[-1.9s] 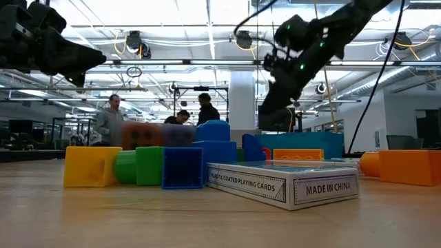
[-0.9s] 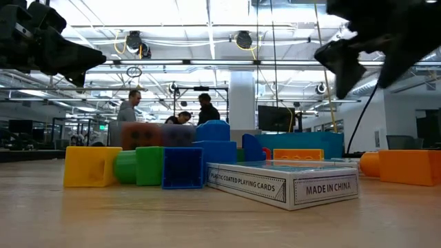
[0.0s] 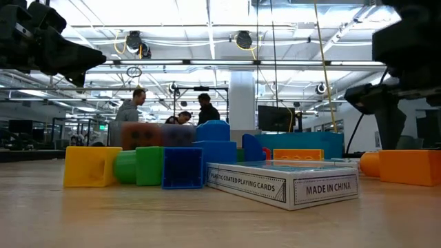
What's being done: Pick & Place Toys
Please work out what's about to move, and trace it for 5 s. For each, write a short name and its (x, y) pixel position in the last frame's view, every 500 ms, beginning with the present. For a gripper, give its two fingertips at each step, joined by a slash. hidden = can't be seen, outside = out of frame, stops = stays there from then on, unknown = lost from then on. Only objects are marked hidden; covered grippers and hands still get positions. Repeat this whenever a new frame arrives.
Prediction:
orange single-stud block: (403, 167) (403, 166) (404, 165) (407, 164) (420, 168) (423, 169) (423, 169) (375, 165) (374, 164) (372, 163) (341, 138)
dark blue curved block: (253, 152) (253, 152) (253, 152) (253, 152) (253, 152) (253, 152) (253, 152) (243, 152) stops
robot's right gripper: outside/(391, 143) outside/(396, 155) (437, 158)/(409, 156) (428, 154)/(408, 153) (409, 128)/(401, 128) (395, 104)/(368, 107) outside/(383, 137) (398, 154)/(347, 146) (399, 167)/(356, 160) (395, 167)/(356, 160) (375, 121)/(342, 123)

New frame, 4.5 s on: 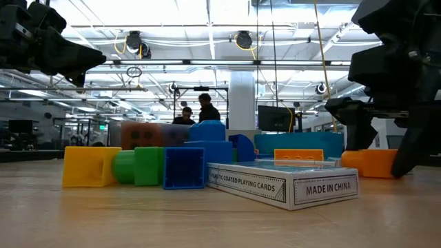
orange single-stud block: (372, 163) (341, 138) (310, 112) (291, 96) hidden hidden hidden hidden hidden hidden hidden
robot's right gripper: (395, 167)/(356, 160) (375, 121)/(342, 123) (304, 75)/(295, 83) (287, 102)/(291, 105) (298, 132)/(305, 134) (302, 143)/(310, 142) (301, 144)/(311, 143) (282, 120)/(290, 121) (275, 101)/(276, 110) (292, 133)/(288, 141) (304, 155)/(300, 158)

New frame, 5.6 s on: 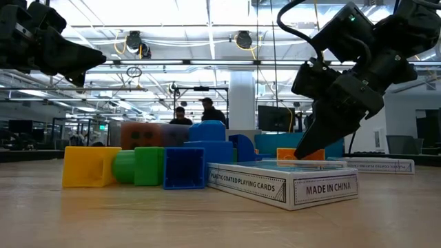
orange rectangular brick: (300, 159) (295, 136) (287, 110) (293, 113) (300, 124) hidden hidden hidden hidden hidden hidden
robot's right gripper: (302, 153)/(300, 155) (294, 128)/(292, 131) (281, 89)/(281, 94) (293, 108)/(296, 111) (302, 125)/(306, 126) (301, 142)/(304, 143) (299, 142)/(303, 143) (289, 122)/(295, 125) (267, 89)/(270, 97) (252, 123)/(255, 126) (253, 147)/(256, 150)

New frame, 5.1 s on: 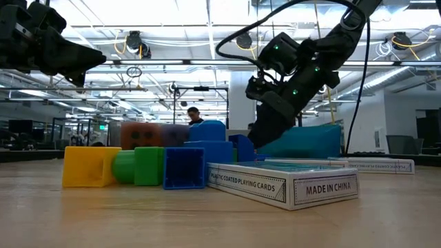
robot's right gripper: (253, 148)/(256, 150) (253, 135)/(256, 139) (254, 143)/(257, 145) (256, 144)/(258, 146) (258, 148)/(259, 148) (260, 151)/(261, 146) (256, 147)/(258, 144) (257, 147)/(258, 144) (261, 149)/(262, 147) (262, 149)/(262, 148) (269, 154)/(269, 153)

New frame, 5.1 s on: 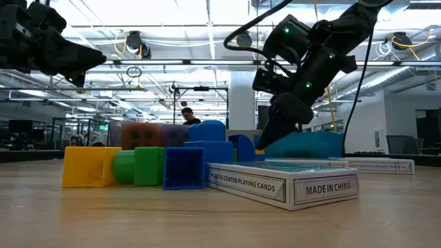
small yellow block: (257, 156) (268, 157) (268, 157) (268, 151) (265, 136) (263, 122) (278, 121) (304, 130) hidden hidden hidden
robot's right gripper: (272, 153)/(272, 153) (278, 138)/(277, 138) (274, 145)/(270, 136) (279, 155)/(276, 145) (277, 150)/(276, 146) (270, 133)/(270, 133) (290, 104)/(290, 104) (316, 127)/(316, 127) (314, 132)/(315, 131) (311, 127)/(315, 124) (306, 112)/(311, 110)

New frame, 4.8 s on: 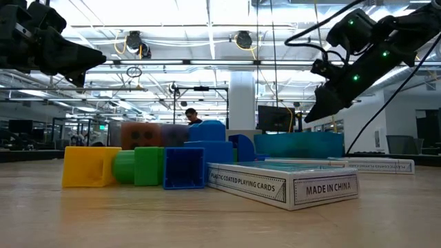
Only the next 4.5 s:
flat blue brick: (258, 160) (258, 160) (258, 160) (258, 160) (256, 160) (256, 160) (268, 160) (279, 160) stops
robot's right gripper: (309, 117)/(313, 115) (292, 97)/(296, 99) (279, 83)/(280, 92) (263, 109)/(259, 118) (273, 153)/(271, 150) (264, 131)/(265, 132) (273, 153)/(271, 152) (289, 142)/(288, 139) (283, 146)/(287, 147) (280, 144)/(287, 146)

